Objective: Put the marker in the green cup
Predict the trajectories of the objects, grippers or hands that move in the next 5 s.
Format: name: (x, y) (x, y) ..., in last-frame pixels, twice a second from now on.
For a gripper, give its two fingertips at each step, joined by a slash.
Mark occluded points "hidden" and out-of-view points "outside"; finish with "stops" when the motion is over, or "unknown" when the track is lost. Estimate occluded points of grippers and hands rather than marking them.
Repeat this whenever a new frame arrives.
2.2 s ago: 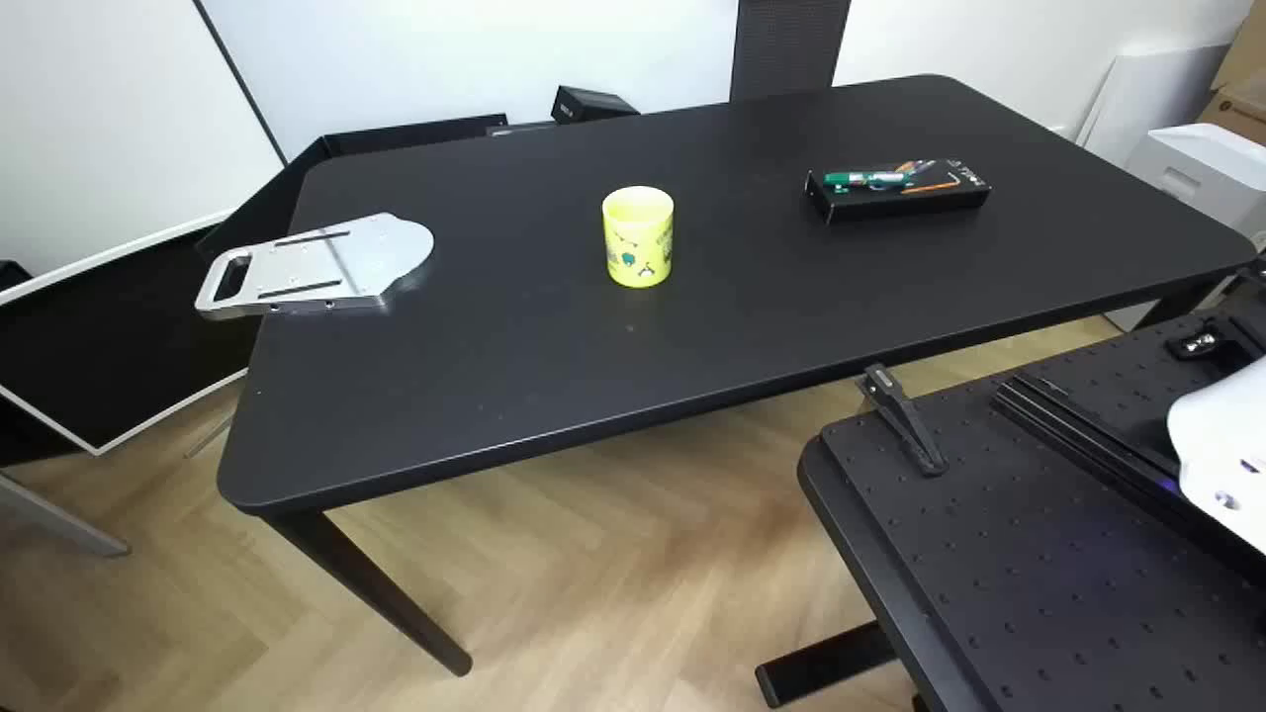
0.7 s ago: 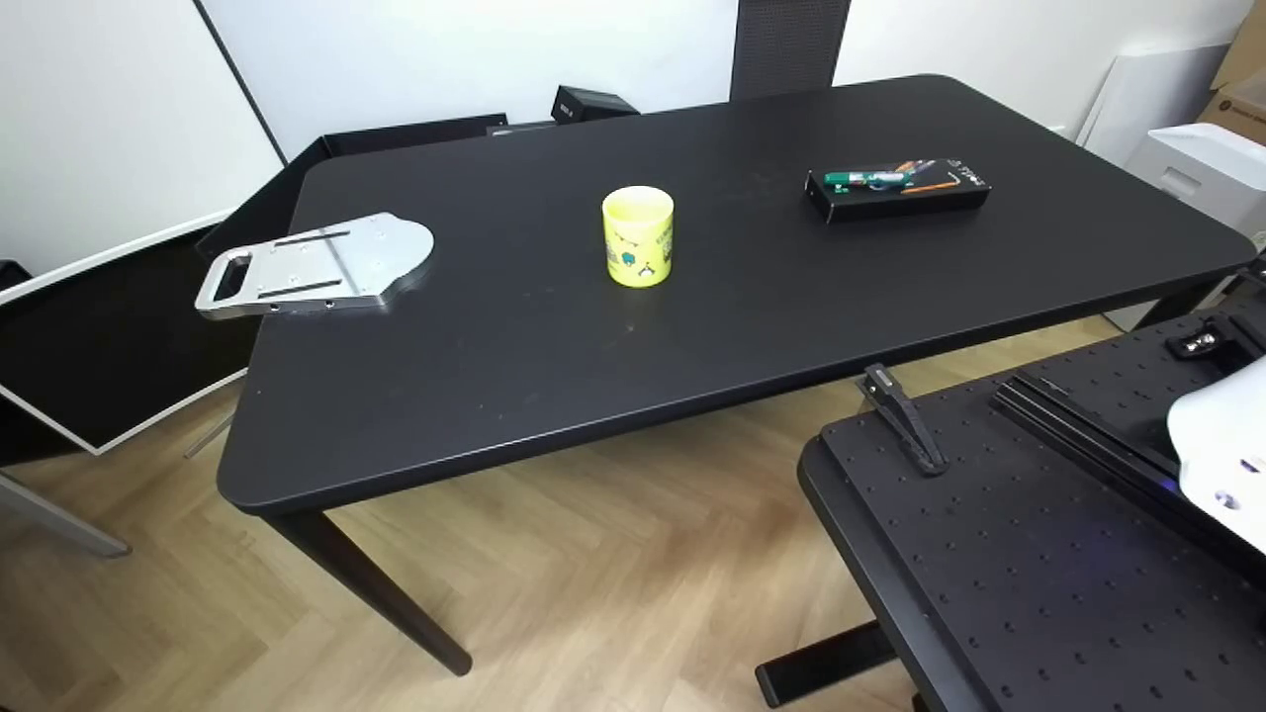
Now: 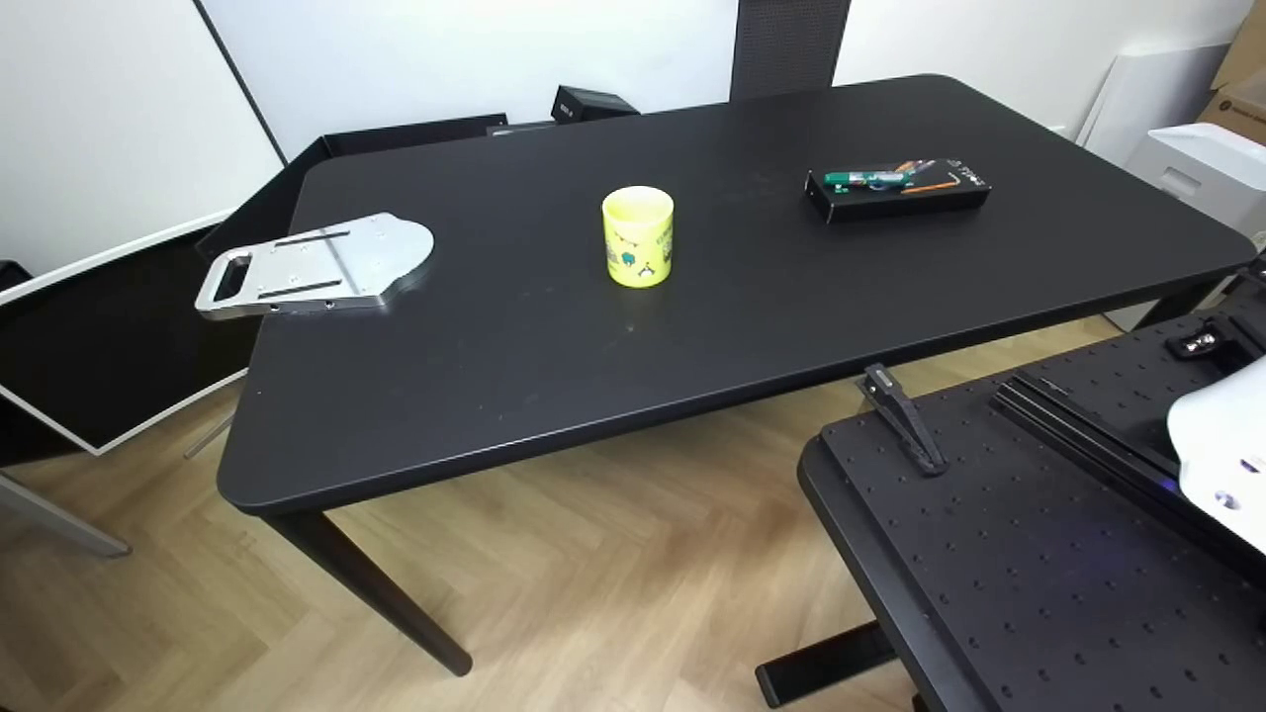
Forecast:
gripper: outside outside outside outside (885, 16)/(910, 36) (876, 51)/(899, 69) (872, 76)/(898, 94) (873, 131)/(901, 149) (868, 148)/(894, 169) (868, 158)/(892, 178) (877, 170)/(887, 179)

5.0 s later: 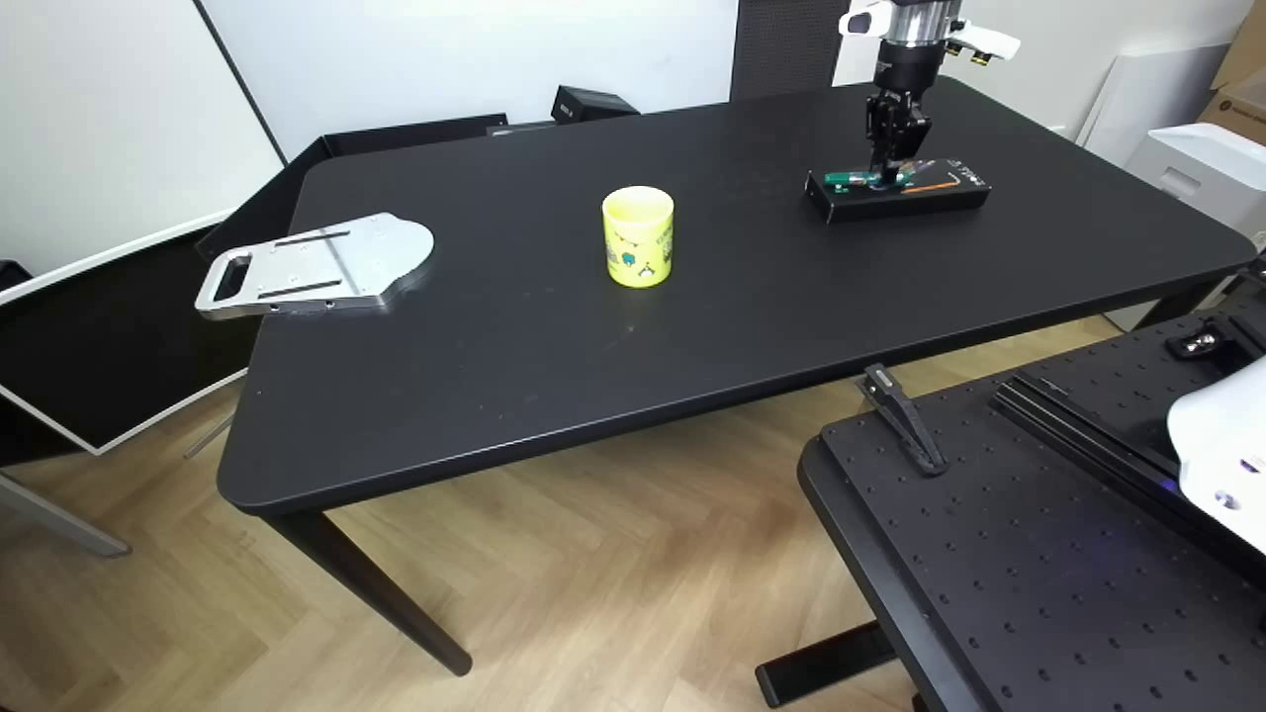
green marker: (864, 178) (872, 162) (850, 135) (793, 117) (732, 107) (734, 94) (705, 98) (677, 103) (680, 104) (677, 112) (661, 130)
gripper: (877, 170)/(887, 179) (894, 158)/(898, 163) (870, 129)/(875, 134) (801, 113)/(808, 118) (745, 114)/(754, 117) (741, 110)/(753, 111) (716, 110)/(728, 110) (684, 126)/(697, 126) (688, 125)/(701, 125) (685, 132)/(698, 132) (669, 150)/(682, 150)

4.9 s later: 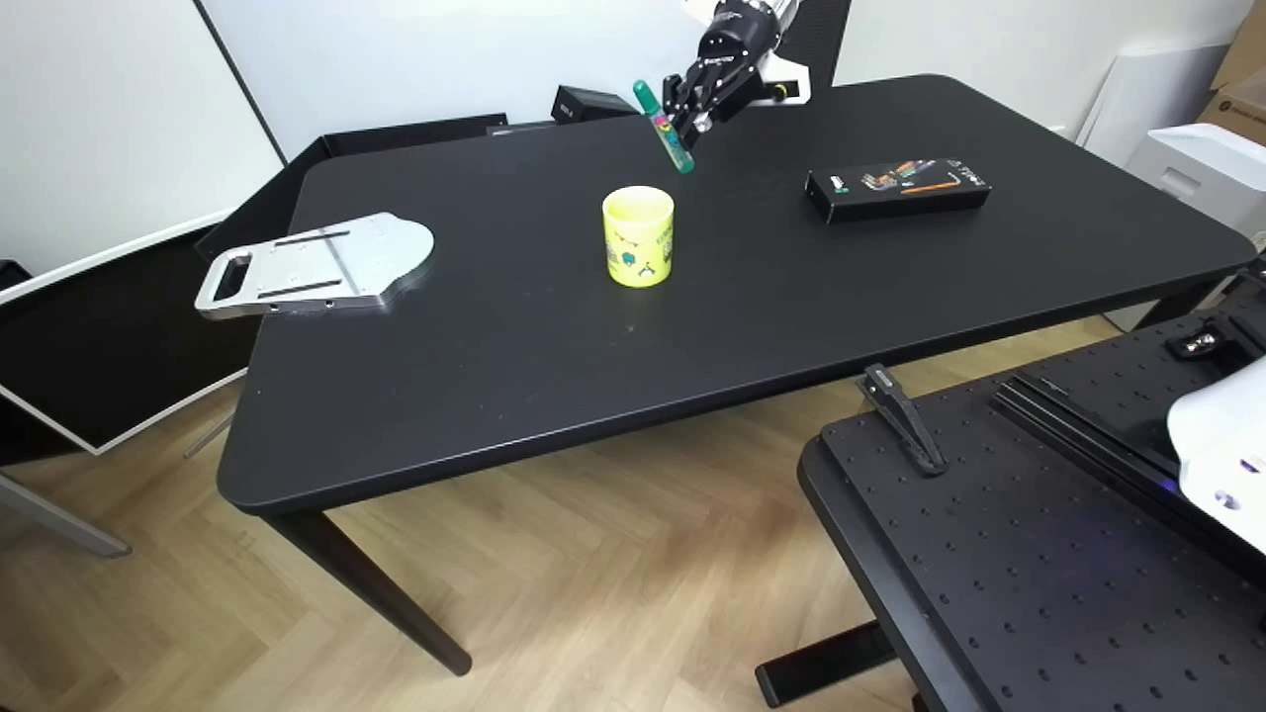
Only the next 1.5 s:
green marker: (663, 127) (651, 146) (642, 180) (641, 225)
gripper: (671, 147)/(684, 147) (657, 165)/(670, 166) (643, 182)/(657, 184) (626, 196)/(667, 201)

